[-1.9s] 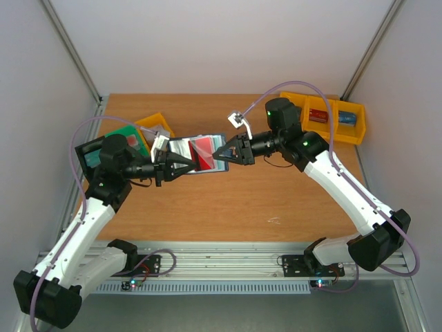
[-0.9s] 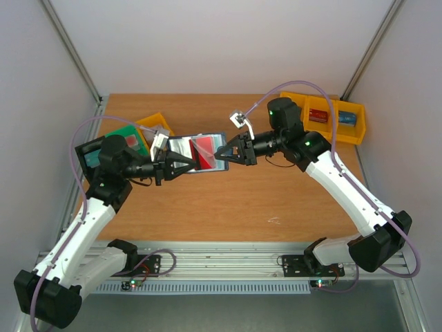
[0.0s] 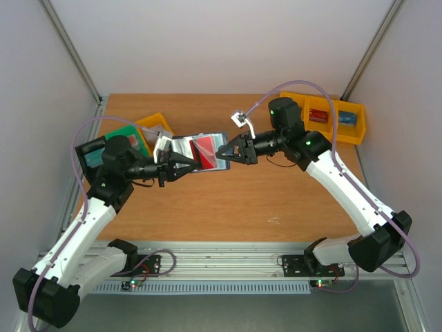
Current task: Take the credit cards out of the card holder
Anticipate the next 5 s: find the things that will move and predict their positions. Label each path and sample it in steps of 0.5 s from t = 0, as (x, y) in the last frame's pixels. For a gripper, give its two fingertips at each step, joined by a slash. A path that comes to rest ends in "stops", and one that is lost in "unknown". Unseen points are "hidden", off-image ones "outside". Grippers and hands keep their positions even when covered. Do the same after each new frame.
robot's left gripper: (198, 164)/(198, 164) (196, 163)/(196, 163) (196, 163)/(196, 163) (197, 162)/(197, 162) (197, 161)/(197, 161) (195, 147)/(196, 151) (196, 144)/(196, 145) (196, 146)/(196, 146) (195, 146)/(195, 146) (195, 147)/(195, 147) (195, 150)/(195, 150)

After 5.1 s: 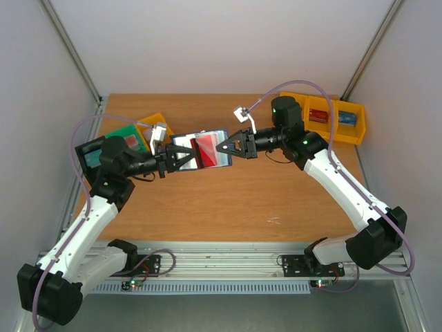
dark blue card holder: (202, 149) (217, 145) (220, 177) (222, 189) (225, 192) stops
red credit card: (204, 151) (196, 148) (182, 147) (182, 157) (182, 159) (187, 148) (191, 144) (192, 150) (211, 143) (236, 133) hidden
robot's left gripper: (195, 151)/(195, 151) (188, 149)/(188, 149) (172, 148)/(172, 148) (174, 160)/(174, 160) (175, 165)/(175, 165) (174, 147)/(174, 147) (183, 150)/(183, 150) (184, 151)/(184, 151) (184, 151)/(184, 151) (156, 133)/(178, 143) (134, 164)/(157, 160)
robot's right gripper: (218, 148)/(218, 146) (231, 144)/(231, 142) (229, 172)/(230, 172) (231, 184)/(233, 185) (240, 183)/(250, 183) (237, 150)/(244, 131) (210, 151)/(209, 134) (204, 158)/(202, 143) (203, 151)/(203, 151) (228, 128)/(228, 128) (292, 130)/(292, 130)

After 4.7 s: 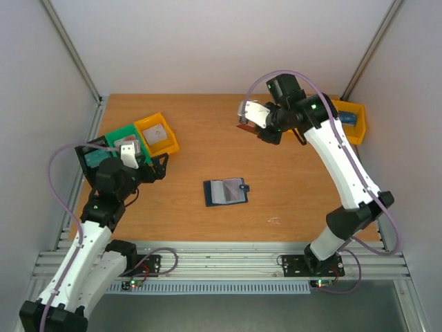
red credit card: (248, 129) hidden hidden (314, 116) (315, 116) (315, 116) hidden hidden hidden (317, 115) (317, 115)
robot's left gripper: (143, 155)/(166, 155) (132, 165)/(155, 160) (137, 146)/(160, 144) (139, 137)/(162, 135) (138, 135)/(161, 134) (138, 135)/(161, 134) (138, 136)/(161, 134) (140, 135)/(163, 135) (158, 158)/(178, 159) (185, 191)/(202, 189) (197, 193)/(214, 192)
robot's right gripper: (256, 129)/(256, 129) (313, 129)/(313, 129) (324, 108)/(324, 108) (322, 103)/(322, 103) (324, 106)/(324, 106) (322, 107)/(322, 106) (321, 121)/(321, 101) (333, 96)/(337, 74) (260, 70)/(276, 45) (218, 164)/(231, 153) (235, 203)/(243, 199)

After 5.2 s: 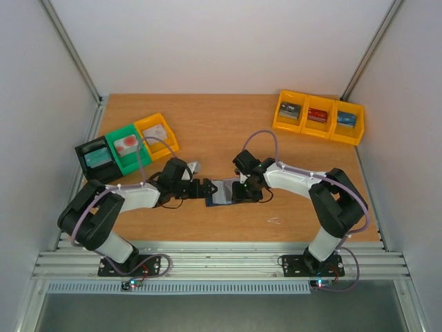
dark blue card holder: (226, 192) (222, 186) (216, 172) (213, 161) (209, 152) (209, 158) (209, 156) (211, 159) (210, 163) (209, 168) (208, 154)
red credit card: hidden (227, 186) (225, 175) (223, 164) (221, 156) (216, 163) (220, 159) (219, 162) (214, 167) (210, 172) (212, 157)
robot's left gripper: (201, 190)/(217, 190) (216, 193)/(218, 193) (212, 166)/(212, 166) (202, 162)/(202, 162) (203, 167)/(203, 167) (202, 168)/(202, 168) (193, 155)/(198, 171) (184, 147)/(195, 168) (192, 158)/(197, 169) (189, 156)/(194, 165) (189, 156)/(192, 164)
robot's right gripper: (234, 203)/(242, 199) (228, 203)/(234, 199) (233, 169)/(242, 155) (239, 164)/(249, 140) (231, 160)/(238, 140) (215, 172)/(216, 151) (216, 162)/(216, 160) (223, 143)/(225, 141) (215, 157)/(216, 155) (209, 174)/(209, 172) (202, 175)/(203, 173)

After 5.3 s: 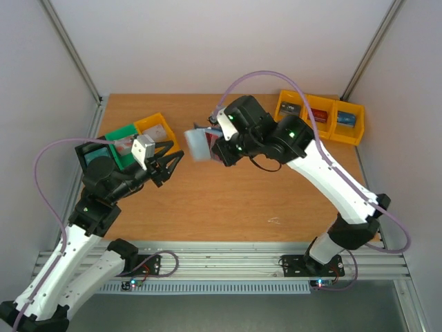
dark blue card holder: (207, 143) (206, 149) (201, 158) (199, 163) (198, 163) (198, 165) (206, 163) (214, 167) (216, 184) (216, 190) (218, 192)
red credit card: (215, 147) (211, 152) (207, 160) (204, 165) (204, 166) (202, 166) (199, 164) (194, 162) (190, 164) (189, 164) (191, 167)
robot's left gripper: (173, 142)/(182, 152) (190, 149)/(195, 158) (188, 146)/(192, 152) (192, 152)/(195, 157) (194, 156)/(194, 156) (189, 157)/(189, 157) (188, 155)/(188, 155) (182, 155)/(182, 155) (179, 160)/(179, 160) stops
robot's right gripper: (214, 150)/(216, 148) (207, 157)/(209, 155) (201, 166)/(202, 163) (200, 167)/(201, 165) (202, 169)/(202, 167) (201, 175)/(201, 166) (208, 172)/(208, 164) (225, 162)/(226, 160) (219, 183)/(221, 183) (225, 190)/(238, 191) (247, 157)/(261, 150)

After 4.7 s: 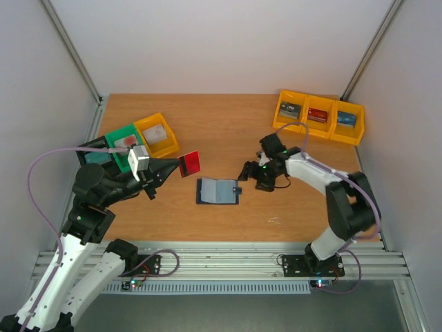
red credit card: (189, 164) (193, 169) (193, 170) (194, 170) (209, 155) hidden hidden (314, 116) stops
robot's left gripper: (178, 159)/(178, 159) (181, 164)/(181, 164) (181, 165)/(181, 165) (181, 165)/(181, 165) (160, 147)/(179, 160) (136, 172)/(157, 169) (127, 160)/(147, 154) (127, 131)/(147, 126) (134, 126)/(154, 122) stops
robot's right gripper: (239, 183)/(256, 184) (237, 147)/(245, 132) (205, 178)/(204, 160) (199, 174)/(199, 174) (217, 157)/(217, 157) (290, 156)/(290, 156) (320, 123)/(320, 123) (331, 110)/(331, 110) (325, 105)/(325, 105) (321, 110)/(321, 110) (324, 113)/(324, 101)

